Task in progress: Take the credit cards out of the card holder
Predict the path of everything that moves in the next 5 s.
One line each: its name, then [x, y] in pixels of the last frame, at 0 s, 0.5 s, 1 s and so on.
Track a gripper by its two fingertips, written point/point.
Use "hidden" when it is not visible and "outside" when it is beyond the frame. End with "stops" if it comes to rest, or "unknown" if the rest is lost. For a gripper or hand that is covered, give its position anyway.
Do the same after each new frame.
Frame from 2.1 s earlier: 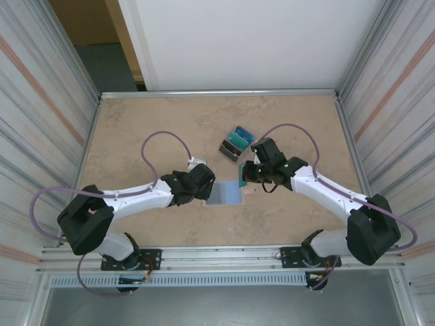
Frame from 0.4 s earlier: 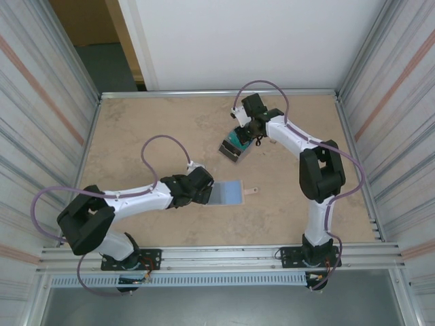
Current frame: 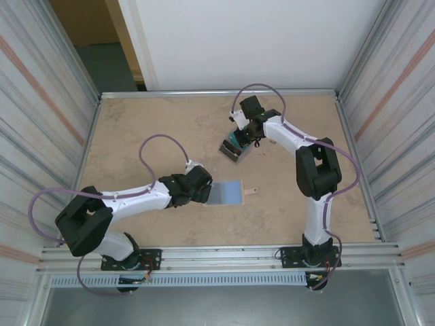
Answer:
robot's left gripper: [181, 180]/[204, 187] [181, 180]/[204, 187] [174, 179]/[198, 183] [157, 183]/[180, 179] [155, 185]/[178, 180] [154, 187]/[177, 182] [154, 188]/[177, 182] [155, 188]/[177, 183] [155, 188]/[177, 183] [156, 186]/[178, 181] [158, 183]/[181, 180]
robot's right gripper: [239, 139]/[240, 138] [238, 140]/[241, 138] [244, 144]/[249, 143] [228, 182]/[235, 180] [208, 195]/[220, 192] [206, 197]/[218, 194] [204, 198]/[216, 195] [207, 197]/[216, 195] [208, 197]/[214, 195] [212, 197]/[214, 196] [214, 196]/[216, 195]

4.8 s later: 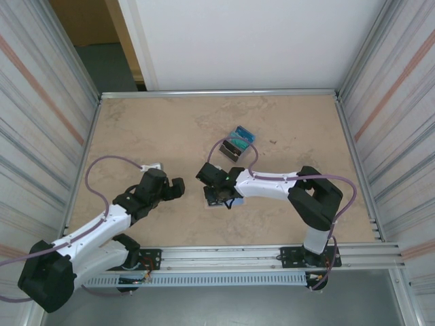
robot's left gripper: [156, 185]/[179, 181] [161, 180]/[185, 178] [173, 178]/[197, 182] [182, 181]/[205, 188] [182, 183]/[205, 190] [182, 185]/[205, 193] stops
robot's right gripper: [212, 197]/[214, 196] [219, 194]/[223, 194] [232, 192]/[238, 192] [241, 191]/[247, 191] [235, 189]/[239, 189] [223, 193]/[226, 193] [219, 190]/[222, 190] stops

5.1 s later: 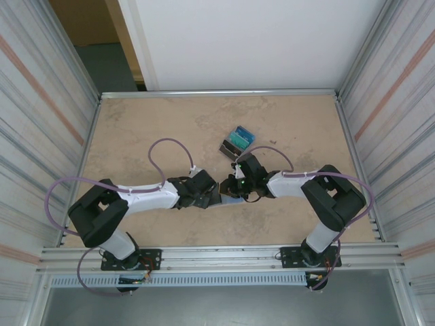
black credit card: [214, 194] [215, 193] [217, 192] [221, 194] [223, 194] [223, 193] [224, 192] [222, 191] [225, 189] [234, 186] [237, 173]
robot's left gripper: [182, 186]/[204, 194] [182, 186]/[204, 194] [182, 186]/[204, 194] [181, 184]/[203, 192] [181, 181]/[203, 190] [191, 179]/[212, 189] [192, 178]/[213, 189] [192, 178]/[213, 189] [192, 179]/[213, 189] [191, 178]/[212, 188] [186, 176]/[206, 188]
robot's right gripper: [219, 191]/[220, 192] [221, 192]/[222, 192] [224, 191]/[225, 191] [228, 192]/[228, 193] [230, 192]/[230, 192] [230, 192]/[230, 192] [231, 191]/[231, 191] [225, 189]/[227, 190] [226, 189]/[226, 189] [236, 188]/[237, 188] [242, 165]/[242, 165]

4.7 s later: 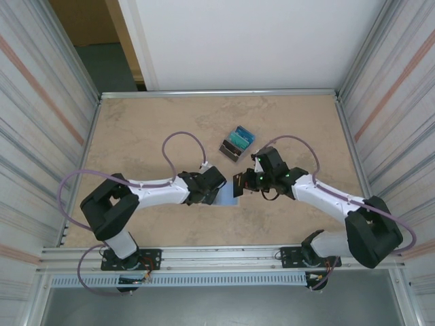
black credit card: [238, 185] [237, 165] [236, 145] [233, 143] [232, 145] [232, 146] hidden [232, 147] stops
robot's left gripper: [188, 178]/[209, 189] [184, 173]/[206, 184] [168, 174]/[192, 182] [161, 179]/[186, 184] [162, 179]/[187, 183] [162, 179]/[187, 183] [161, 179]/[185, 181] [147, 184]/[171, 179] [146, 186]/[169, 180] stops
robot's right gripper: [240, 182]/[240, 182] [241, 152]/[242, 152] [238, 143]/[238, 143] [235, 138]/[235, 138] [234, 143]/[234, 143] [233, 145]/[236, 143] [228, 150]/[237, 145] [216, 179]/[227, 174] [204, 201]/[212, 198] [202, 197]/[211, 195] [201, 199]/[211, 196]

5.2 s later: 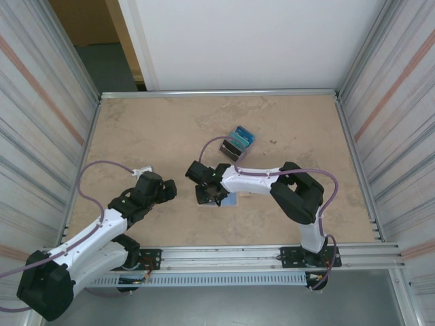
robot's left gripper: [146, 189]/[170, 183] [147, 189]/[170, 183] [150, 184]/[173, 179] [157, 181]/[181, 179] [166, 180]/[190, 182] [170, 179]/[194, 183] [176, 178]/[200, 185] [179, 181]/[202, 189] stops
robot's right gripper: [202, 199]/[211, 196] [206, 197]/[211, 196] [215, 196]/[219, 195] [227, 194]/[231, 194] [231, 195]/[236, 195] [236, 192]/[241, 192] [236, 185]/[240, 185] [223, 188]/[226, 188] [217, 191]/[220, 191] stops

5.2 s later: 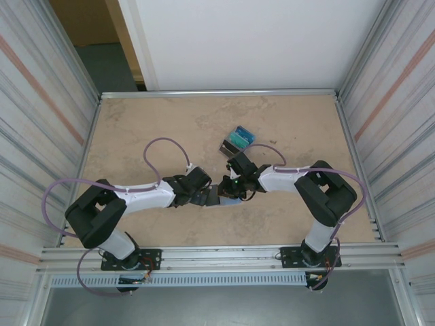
black credit card: [212, 195] [212, 195] [212, 195] [213, 194] [216, 194] [217, 194] [218, 194] [217, 192] [216, 192] [221, 191] [231, 190]
robot's left gripper: [180, 184]/[202, 191] [181, 184]/[203, 191] [180, 183]/[202, 191] [180, 183]/[202, 191] [180, 183]/[202, 191] [181, 179]/[204, 188] [189, 180]/[210, 191] [189, 180]/[210, 191] [189, 181]/[210, 191] [188, 180]/[209, 190] [186, 178]/[208, 188]
robot's right gripper: [218, 194]/[220, 195] [218, 194]/[219, 195] [218, 194]/[219, 194] [220, 193]/[220, 194] [223, 193]/[223, 193] [225, 194]/[225, 194] [226, 193]/[226, 193] [223, 190]/[224, 191] [218, 190]/[220, 191] [223, 188]/[223, 189] [233, 188]/[234, 189]

